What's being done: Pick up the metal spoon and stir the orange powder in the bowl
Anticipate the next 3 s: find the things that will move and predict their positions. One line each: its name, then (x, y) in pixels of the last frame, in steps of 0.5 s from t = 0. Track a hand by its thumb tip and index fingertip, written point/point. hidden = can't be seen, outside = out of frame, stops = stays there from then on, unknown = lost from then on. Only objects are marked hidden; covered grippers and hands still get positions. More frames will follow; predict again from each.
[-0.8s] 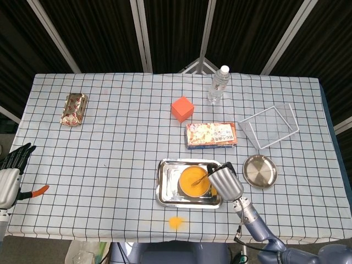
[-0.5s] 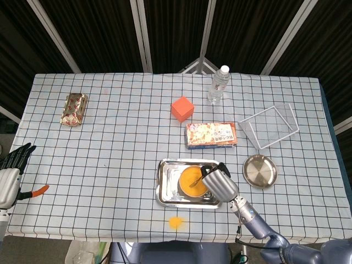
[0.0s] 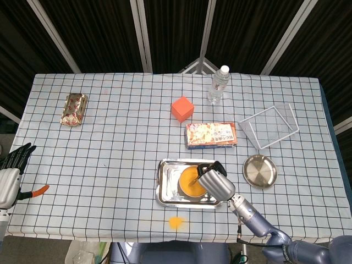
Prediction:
metal spoon: (197, 178) (199, 178) (213, 168) (238, 161) (253, 168) (261, 170) (263, 172)
right robot hand: (201, 166)/(208, 166) (202, 166)/(209, 165) (218, 157)/(225, 158) (246, 150)/(252, 153) (263, 158)/(268, 161) (272, 159)/(275, 164) (276, 156)/(278, 166)

